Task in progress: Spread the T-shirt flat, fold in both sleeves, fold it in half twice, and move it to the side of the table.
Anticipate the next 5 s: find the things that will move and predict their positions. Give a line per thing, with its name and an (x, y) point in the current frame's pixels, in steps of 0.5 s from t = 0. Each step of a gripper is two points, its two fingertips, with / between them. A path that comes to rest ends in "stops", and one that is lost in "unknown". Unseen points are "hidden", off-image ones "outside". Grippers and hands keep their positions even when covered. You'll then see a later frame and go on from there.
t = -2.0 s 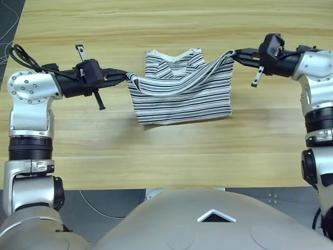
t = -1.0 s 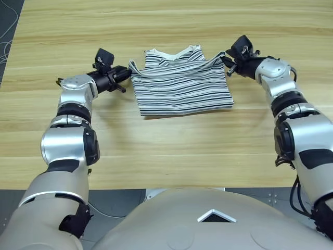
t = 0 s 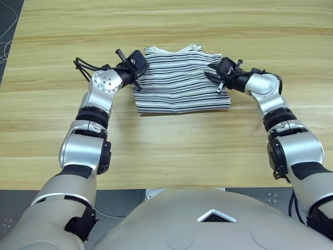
black and white striped T-shirt: (178, 81) (173, 93) (175, 101) (175, 102) (177, 103) (172, 107) stops
left gripper: (143, 58)/(148, 67) (163, 63)/(165, 73) (168, 53)/(168, 66) (122, 66)/(128, 72) (132, 77)/(139, 82) (130, 71)/(136, 74) (113, 56)/(120, 72) (125, 74)/(128, 90) (144, 100)/(143, 114) (156, 116)/(153, 127) (156, 117)/(154, 127)
right gripper: (208, 65)/(204, 72) (187, 99)/(187, 107) (171, 86)/(169, 96) (207, 58)/(203, 66) (207, 81)/(204, 89) (202, 103)/(200, 112) (226, 96)/(225, 112) (220, 103)/(221, 119) (205, 115)/(208, 129) (193, 121)/(197, 132) (185, 120)/(189, 125)

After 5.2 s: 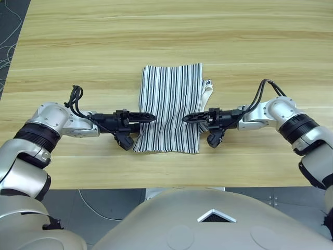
black and white striped T-shirt: (172, 109) (175, 108) (178, 109) (181, 118) (184, 119) (183, 112) (183, 106) (182, 99) (182, 95) (184, 89) (184, 86)
left gripper: (157, 118)/(155, 127) (157, 120)/(157, 122) (158, 120)/(157, 122) (159, 127)/(157, 132) (158, 120)/(155, 129) (158, 108)/(158, 118) (155, 95)/(157, 104) (153, 89)/(155, 95) (147, 83)/(149, 88) (138, 71)/(139, 76) (132, 55)/(135, 60)
right gripper: (182, 119)/(186, 122) (185, 124)/(187, 125) (192, 124)/(194, 125) (202, 123)/(205, 127) (207, 118)/(213, 126) (201, 103)/(204, 115) (199, 87)/(200, 98) (198, 79)/(198, 90) (203, 74)/(201, 84) (207, 67)/(203, 74) (207, 62)/(203, 67)

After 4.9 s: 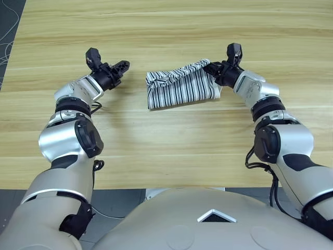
black and white striped T-shirt: (184, 86) (184, 84) (184, 85) (184, 85) (184, 85) (182, 90) (178, 103) (174, 115) (172, 120) (172, 118) (172, 115)
left gripper: (128, 62)/(129, 66) (147, 25)/(159, 36) (196, 103)/(201, 116) (188, 95)/(195, 106) (183, 93)/(189, 103) (180, 99)/(186, 109) (176, 110)/(179, 122) (171, 122)/(172, 135) (169, 129)/(169, 142) (169, 131)/(169, 144) (169, 133)/(170, 145)
right gripper: (208, 63)/(203, 68) (207, 58)/(201, 63) (207, 62)/(202, 67) (207, 62)/(202, 67) (209, 62)/(203, 67) (207, 70)/(201, 77) (195, 92)/(191, 102) (184, 113)/(181, 127) (176, 113)/(172, 126) (172, 97)/(166, 108) (171, 80)/(164, 91)

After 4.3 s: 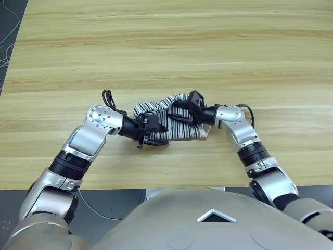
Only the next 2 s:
black and white striped T-shirt: (173, 119) (172, 116) (174, 112) (173, 99) (224, 77)
left gripper: (169, 130)/(169, 143) (169, 132)/(169, 145) (173, 129)/(174, 141) (144, 84)/(150, 96) (45, 27)/(60, 24)
right gripper: (173, 104)/(167, 115) (172, 87)/(165, 98) (172, 76)/(165, 87) (171, 74)/(166, 90) (231, 64)/(222, 76)

